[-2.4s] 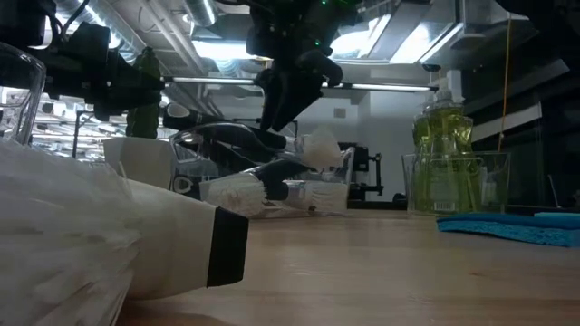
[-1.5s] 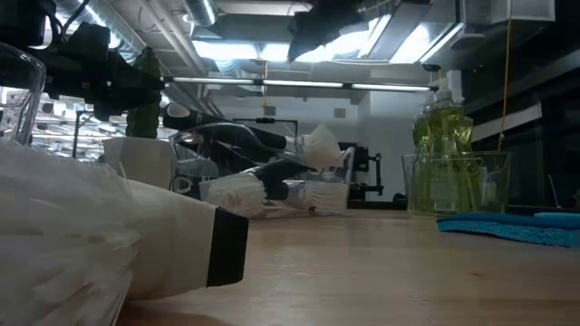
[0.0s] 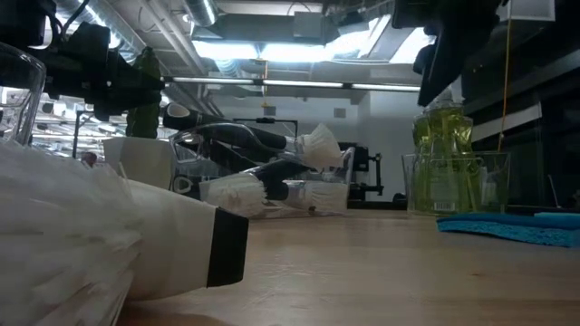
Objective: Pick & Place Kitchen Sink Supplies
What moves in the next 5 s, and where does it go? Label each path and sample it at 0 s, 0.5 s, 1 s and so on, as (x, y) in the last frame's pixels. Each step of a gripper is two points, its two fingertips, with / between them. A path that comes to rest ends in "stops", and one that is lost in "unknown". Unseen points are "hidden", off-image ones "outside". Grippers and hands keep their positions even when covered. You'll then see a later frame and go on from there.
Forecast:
blue sponge with dark scouring pad: (511, 230) (511, 230) (511, 230) (509, 230) (497, 228) (476, 219) (457, 205) (397, 140) (338, 75) (277, 22) (220, 21)
robot's left gripper: (163, 97)/(165, 87) (163, 97)/(165, 87) (163, 97)/(165, 87) (163, 97)/(165, 87) (163, 97)/(165, 87) (163, 97)/(165, 87) (163, 97)/(165, 87) (162, 98)/(165, 88) (163, 96)/(165, 77) (163, 90)/(164, 68) (172, 45)/(166, 20)
robot's right gripper: (433, 87)/(422, 106) (463, 94)/(446, 115) (501, 193)/(490, 196) (490, 231)/(490, 234) (466, 222)/(465, 223) (446, 209)/(446, 209) (429, 195)/(429, 195) (410, 173)/(410, 174) (333, 83)/(334, 84) (286, 31)/(286, 32) (233, 15)/(234, 16)

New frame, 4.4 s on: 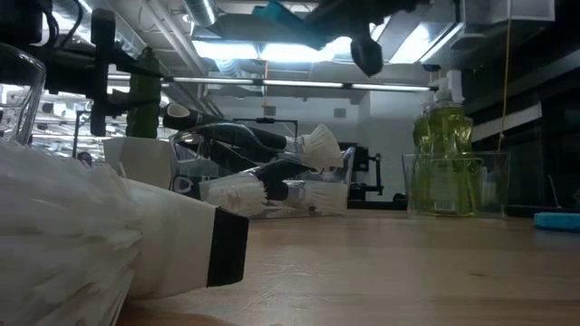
blue sponge with dark scouring pad: (290, 24) (223, 16) (206, 38) (200, 43) hidden hidden hidden hidden hidden hidden hidden
robot's left gripper: (161, 97)/(164, 77) (168, 47)/(162, 22) (189, 40)/(185, 14) (202, 53)/(203, 37) (185, 18)/(184, 17) outside outside outside outside (38, 47)/(10, 6) (98, 46)/(82, 10)
robot's right gripper: (296, 33)/(297, 34) (241, 18)/(241, 19) (223, 32)/(223, 33) (217, 31)/(218, 32) (209, 20)/(215, 33) (218, 27)/(228, 56) (225, 39)/(235, 66) (232, 46)/(242, 72) (340, 43)/(350, 61) (440, 120)/(451, 125) (550, 191)/(558, 184)

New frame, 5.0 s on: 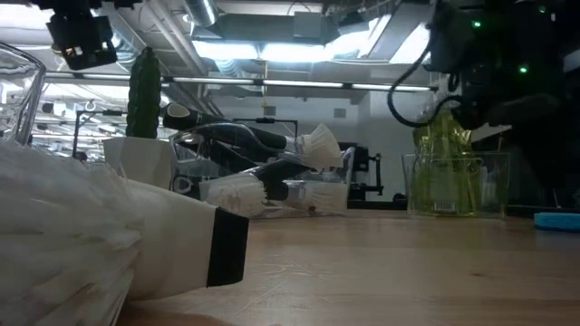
blue sponge: (562, 222) (565, 222) (553, 217) (403, 97) (307, 28) (261, 12) (239, 12) (219, 18) hidden hidden hidden
robot's left gripper: (98, 46)/(82, 10) (128, 50)/(119, 20) (141, 48)/(134, 19) (162, 26)/outside outside outside outside outside outside outside outside
robot's right gripper: (550, 191)/(558, 184) outside (559, 231)/(561, 231) (381, 97)/(381, 99) outside outside outside outside/(258, 21) outside/(257, 35) (259, 8)/(257, 41) (260, 11)/(258, 44)

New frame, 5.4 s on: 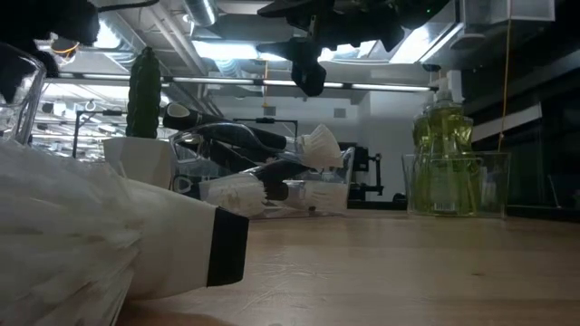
blue sponge: hidden hidden hidden hidden hidden (122, 125) hidden hidden hidden (5, 131) (5, 131)
robot's left gripper: (13, 103)/outside (74, 148)/(74, 146) (88, 188)/(90, 189) (81, 214)/(82, 215) (105, 193)/(105, 193) (152, 94)/(152, 94) outside outside outside outside outside
robot's right gripper: (258, 15)/(258, 47) (257, 19)/(258, 51) (257, 18)/(258, 50) (257, 17)/(258, 50) (257, 18)/(258, 50) (256, 21)/(257, 53) (255, 21)/(257, 53) (255, 21)/(257, 53) (255, 21)/(257, 53) (280, 20)/(285, 54) (247, 5)/(264, 37)

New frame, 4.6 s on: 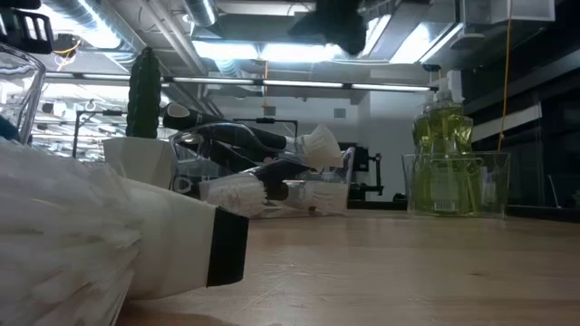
black-handled brush with round white head: (100, 234) (100, 234) (100, 234) (100, 234) (100, 234) (112, 233) (212, 183) (333, 193) (347, 208) (361, 224) (363, 224)
clear plastic bin: (14, 131) (14, 131) (14, 131) (14, 131) (14, 131) hidden (20, 145) stops
robot's left gripper: outside outside outside (171, 60)/(111, 28) (145, 163)/(47, 144) (104, 216)/(51, 220) (183, 165)/(163, 167) outside outside (326, 94)/(321, 77) (333, 122)/(324, 105)
robot's right gripper: (282, 8)/(289, 41) (236, 6)/(257, 40) outside outside outside outside outside outside outside outside outside

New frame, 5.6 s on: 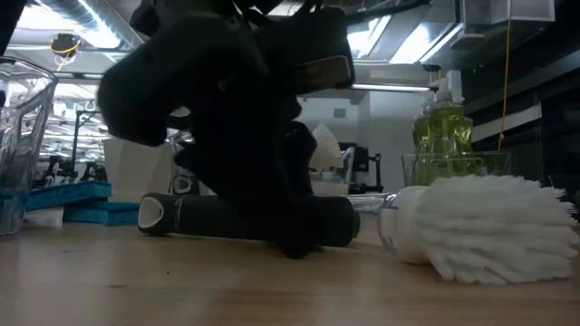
black-handled brush with round white head: (366, 225) (326, 168) (271, 28) (249, 13) (269, 43) (277, 104) (280, 135) (281, 140) (281, 140) (281, 140) (324, 151)
clear plastic bin of dish brushes: (262, 177) (262, 177) (262, 177) (262, 177) (262, 177) (262, 177) (262, 177) (262, 177) (262, 177) (262, 177) (316, 179)
robot's left gripper: (303, 269)/(280, 290) (301, 189)/(297, 188) outside outside (279, 55)/(284, 50) (286, 121)/(290, 117) (274, 152)/(283, 144) (267, 78)/(271, 66) (156, 68)/(156, 68) (140, 148)/(140, 148) (262, 172)/(262, 172)

